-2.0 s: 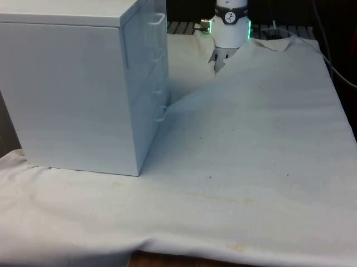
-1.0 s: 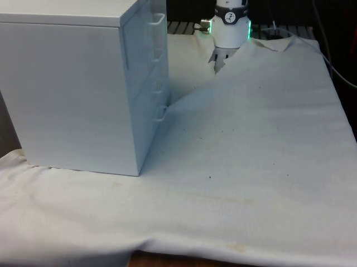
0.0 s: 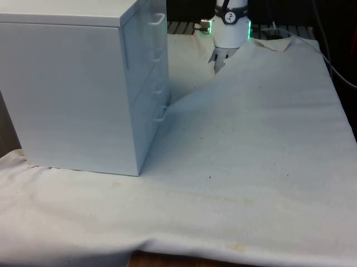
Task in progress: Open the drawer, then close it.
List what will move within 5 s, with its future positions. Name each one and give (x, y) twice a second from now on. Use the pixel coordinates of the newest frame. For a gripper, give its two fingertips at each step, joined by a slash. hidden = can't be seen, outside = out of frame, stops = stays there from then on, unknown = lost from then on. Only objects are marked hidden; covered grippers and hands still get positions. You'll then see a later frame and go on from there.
white drawer with handle: (87, 29) (87, 29) (87, 29) (87, 29) (87, 29) (87, 29) (90, 29) (98, 29) (108, 29) (121, 29) (139, 31)
black robot gripper: (223, 11)/(184, 0) (216, 16)/(177, 0) (207, 29)/(169, 6) (198, 38)/(160, 12) (192, 41)/(156, 13) (186, 45)/(155, 20) (175, 40)/(160, 24) (170, 33)/(169, 25) (179, 32)/(178, 23) (191, 30)/(190, 22) (206, 34)/(206, 26)

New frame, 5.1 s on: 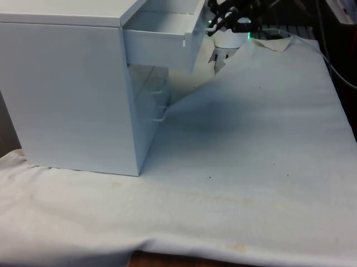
white drawer with handle: (142, 31) (162, 33) (174, 34) (177, 33) (175, 36) (172, 34) (173, 45) stops
black robot gripper: (209, 35)/(210, 27) (226, 40)/(226, 32) (239, 39)/(239, 31) (240, 37)/(240, 28) (243, 40)/(236, 28) (256, 50)/(233, 20) (272, 55)/(250, 14) (271, 62)/(249, 24) (266, 65)/(241, 28) (268, 68)/(242, 33) (267, 70)/(240, 38)

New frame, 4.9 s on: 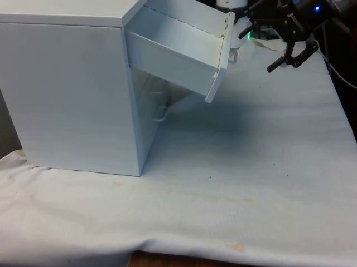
white drawer with handle: (173, 45) (173, 45) (173, 45) (173, 45) (171, 43) (165, 37) (154, 34) (138, 33) (120, 31) (104, 30) (94, 29)
black robot gripper: (268, 71)/(240, 37) (264, 69)/(239, 41) (250, 60)/(247, 56) (234, 52)/(231, 48) (230, 47)/(228, 43) (226, 36)/(224, 31) (215, 31)/(212, 26) (199, 28)/(196, 23) (183, 23)/(180, 19) (169, 18)/(166, 14) (163, 16)/(160, 12)

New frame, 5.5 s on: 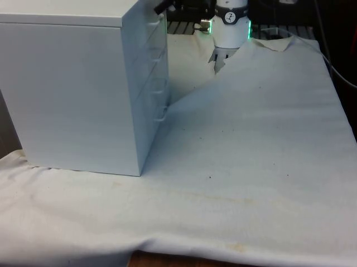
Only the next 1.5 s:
black robot gripper: (157, 13)/(155, 9) (180, 9)/(171, 2) (199, 15)/(190, 1) (208, 24)/(197, 9)

